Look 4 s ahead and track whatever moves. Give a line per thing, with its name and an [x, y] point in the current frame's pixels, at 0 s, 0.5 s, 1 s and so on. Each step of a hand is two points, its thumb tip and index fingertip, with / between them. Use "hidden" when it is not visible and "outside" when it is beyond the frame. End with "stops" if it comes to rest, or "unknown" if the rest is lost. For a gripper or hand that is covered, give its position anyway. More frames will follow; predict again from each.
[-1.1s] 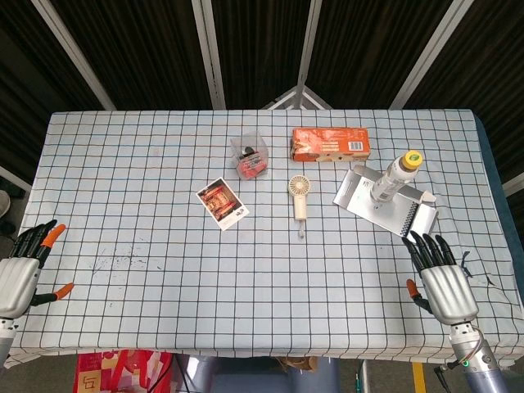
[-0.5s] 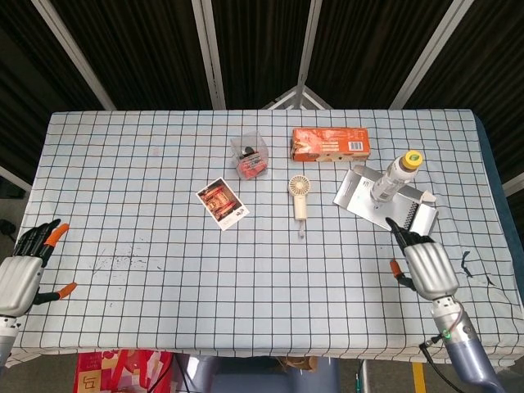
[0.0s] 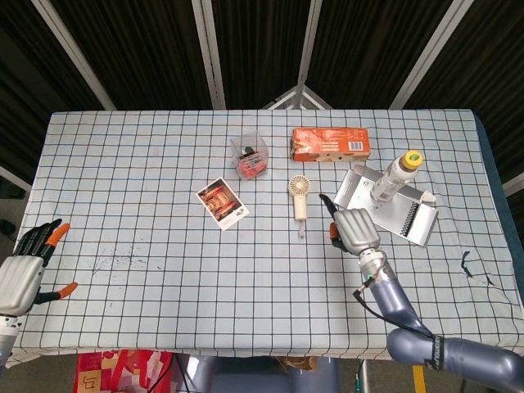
right robot hand: [332, 223]/[320, 195] [314, 221]/[305, 195] [310, 220]/[301, 194] [309, 222]/[300, 196] [308, 223]/[300, 196] [308, 224]/[300, 196] [308, 224]/[300, 197] [308, 217]/[299, 188] [307, 205]/[296, 175]

